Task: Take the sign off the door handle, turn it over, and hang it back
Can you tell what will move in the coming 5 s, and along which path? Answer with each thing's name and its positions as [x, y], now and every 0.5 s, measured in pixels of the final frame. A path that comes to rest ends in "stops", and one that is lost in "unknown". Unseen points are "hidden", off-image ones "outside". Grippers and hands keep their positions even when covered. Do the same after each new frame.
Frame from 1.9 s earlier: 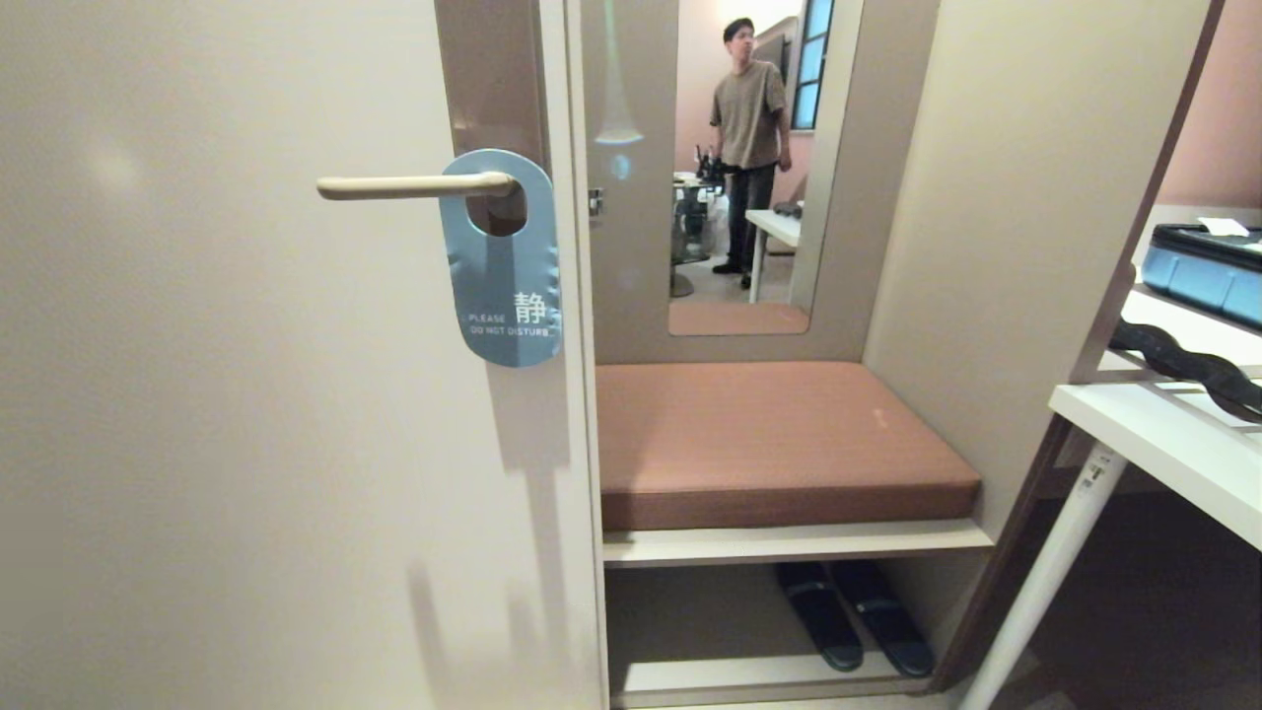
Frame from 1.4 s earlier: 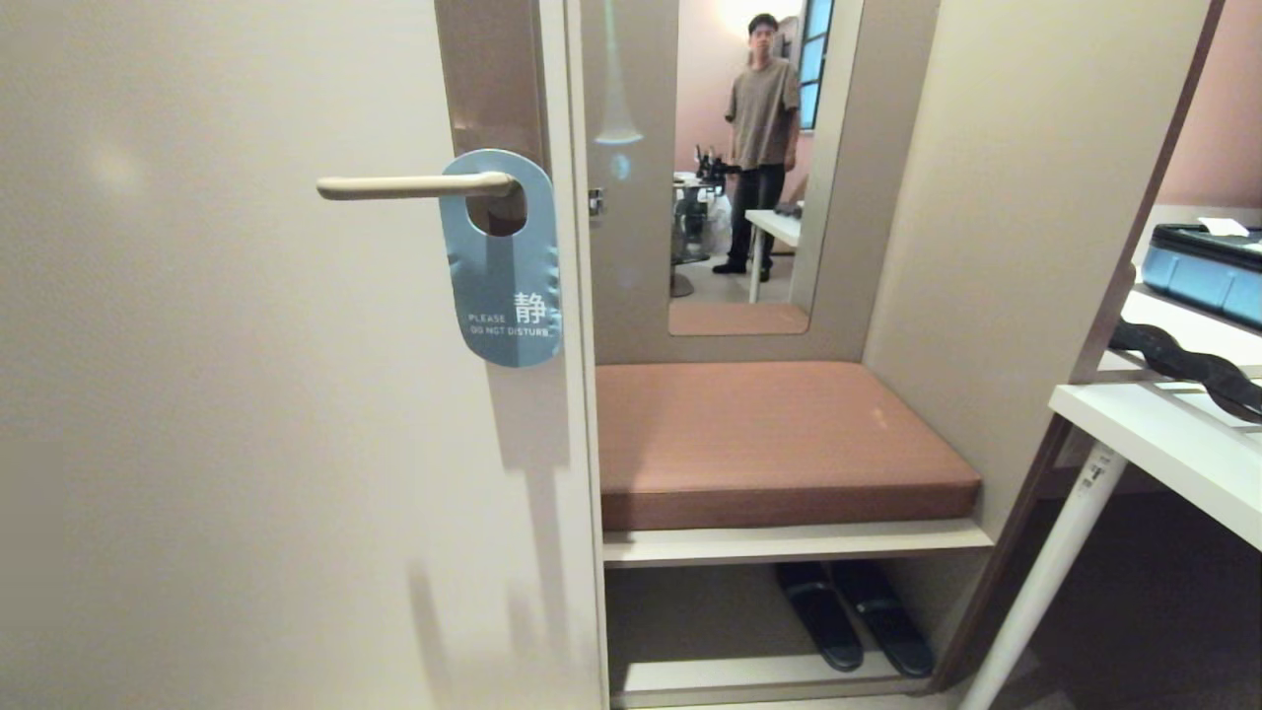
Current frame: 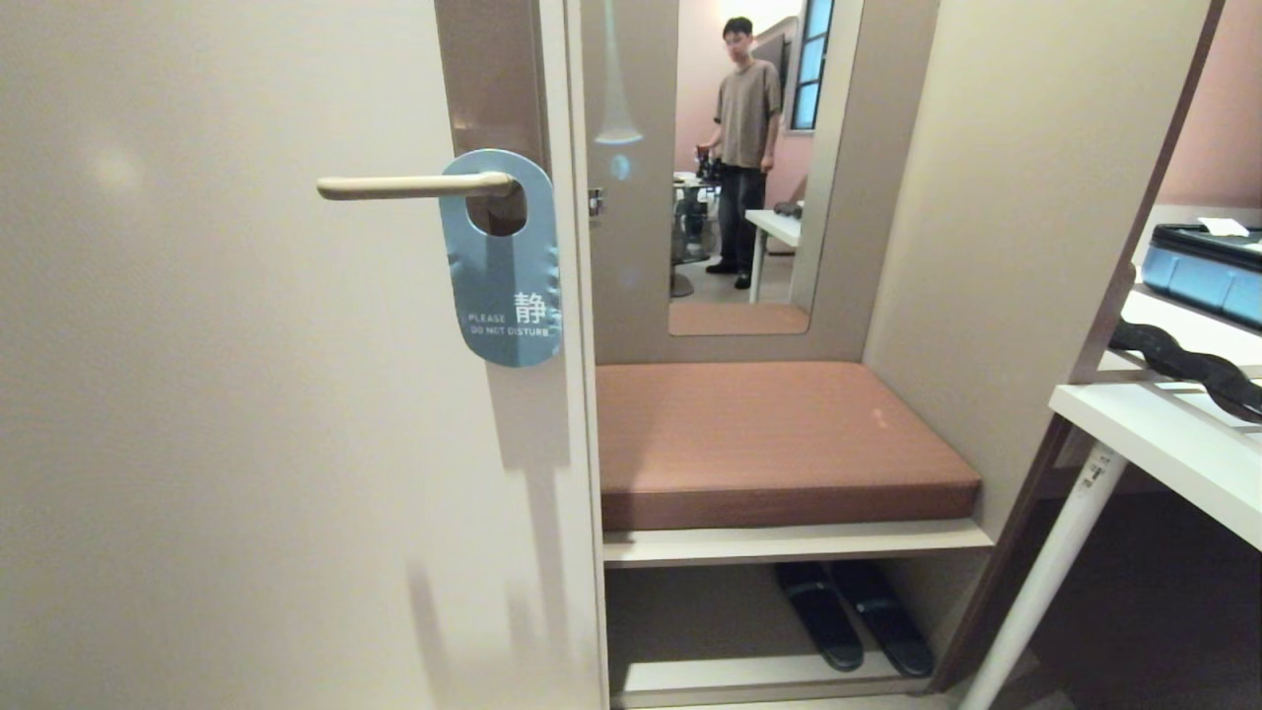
blue do-not-disturb sign: [503, 256] [503, 256] [503, 256] [505, 258] [563, 258] [669, 258] [729, 258] stops

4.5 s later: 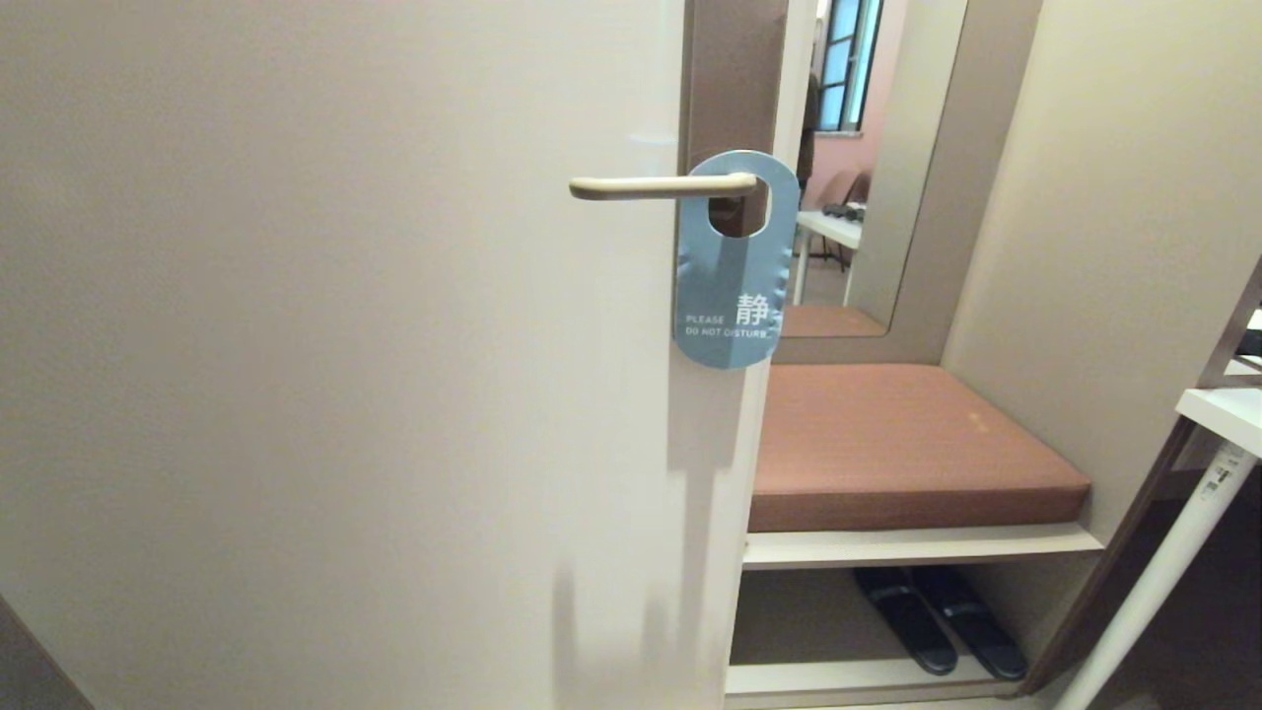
robot's right gripper: outside outside outside outside outside outside outside outside outside outside [1206, 314]

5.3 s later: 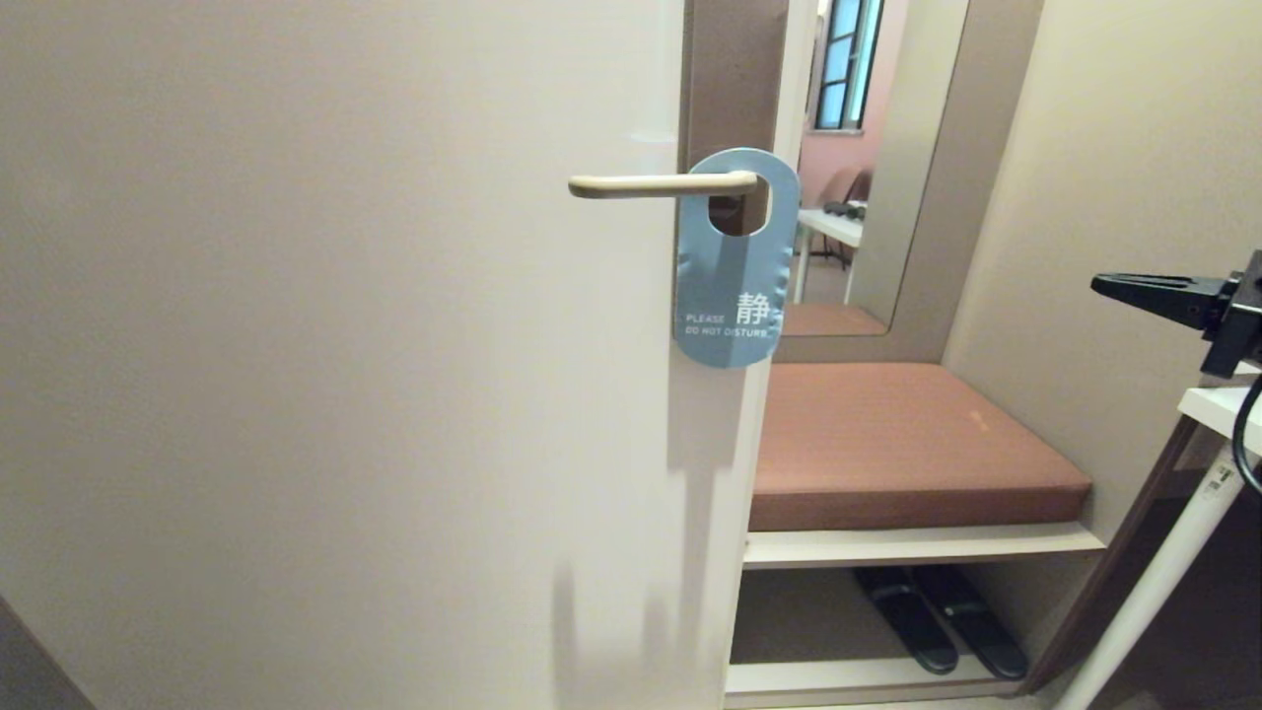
robot's right gripper: [1133, 286] [1020, 258] [964, 312] [919, 312] [898, 306] [863, 307] [836, 304] [807, 314] [787, 319] [772, 324] [771, 328]

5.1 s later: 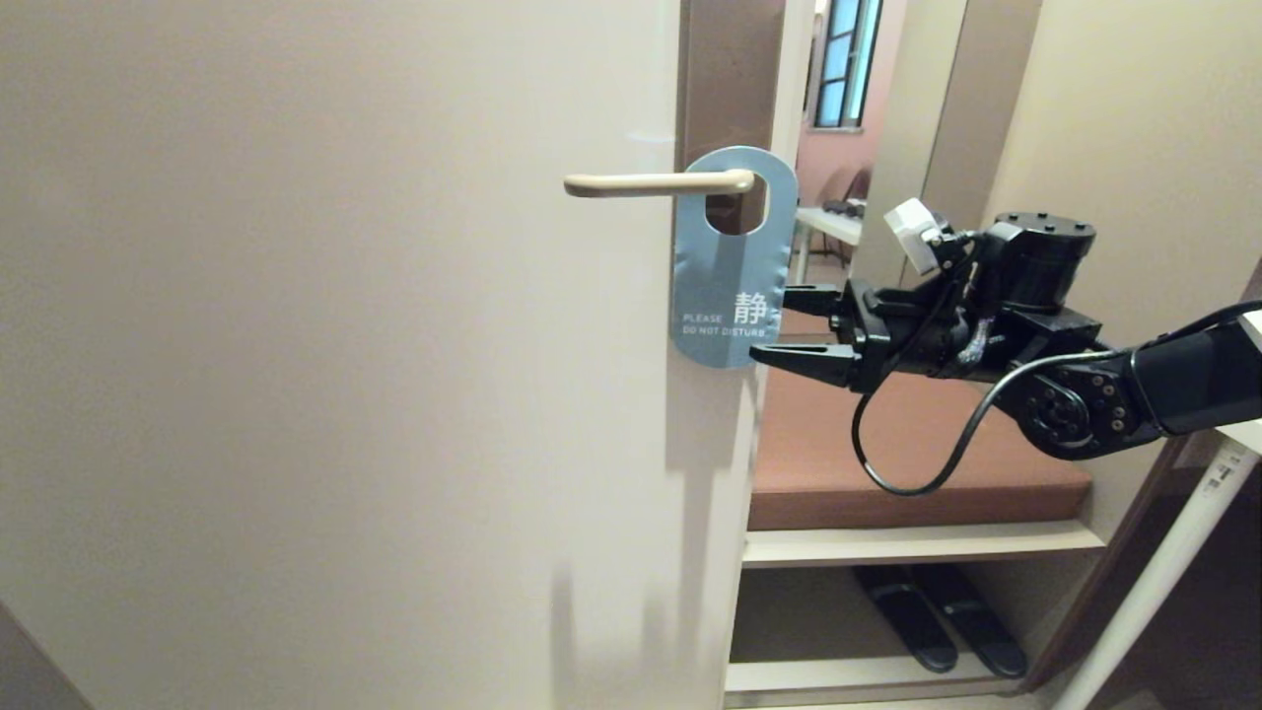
robot's right gripper: [772, 332] [782, 339] [780, 321] [771, 310] [763, 318] [749, 326] [745, 322] [745, 313] stops

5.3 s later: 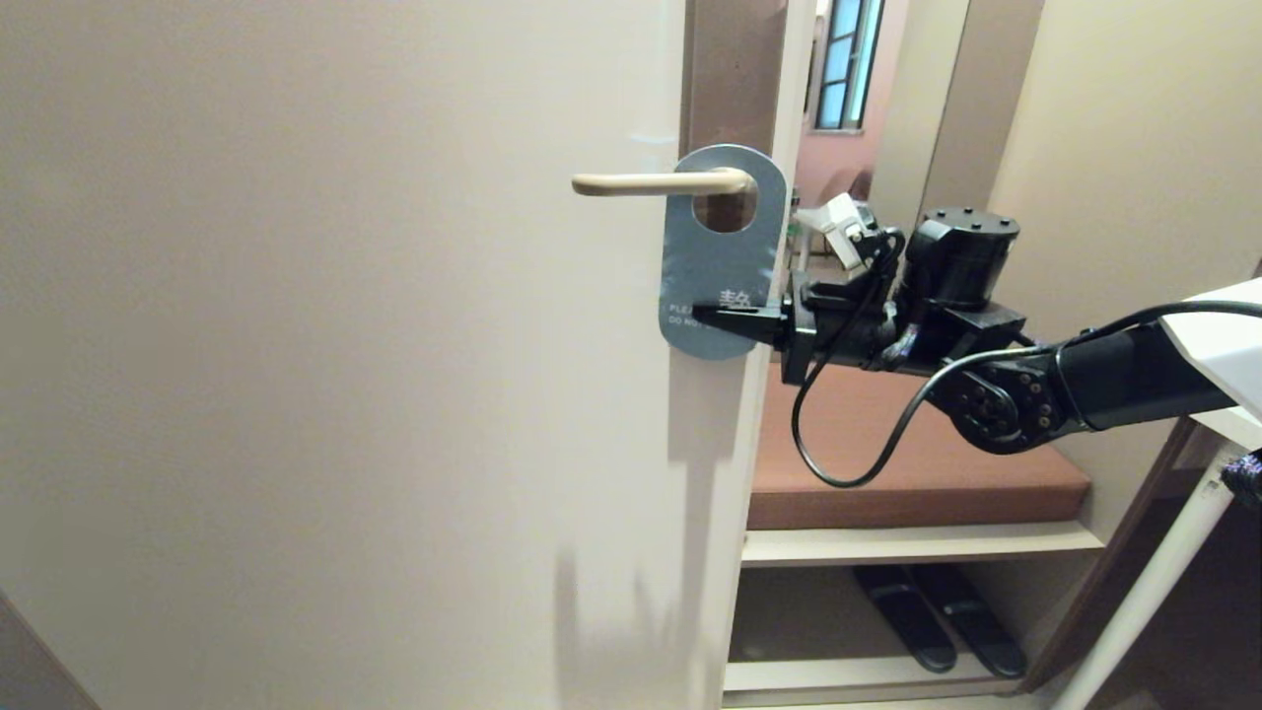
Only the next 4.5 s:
blue do-not-disturb sign: [722, 252] [718, 248] [712, 241] [700, 237] [683, 242] [666, 246] [653, 241] [639, 237] [620, 232] [612, 233]
robot's right gripper: [728, 316] [721, 316] [719, 301] [701, 302] [683, 314] [673, 308] [670, 305] [662, 297] [647, 292] [633, 300]

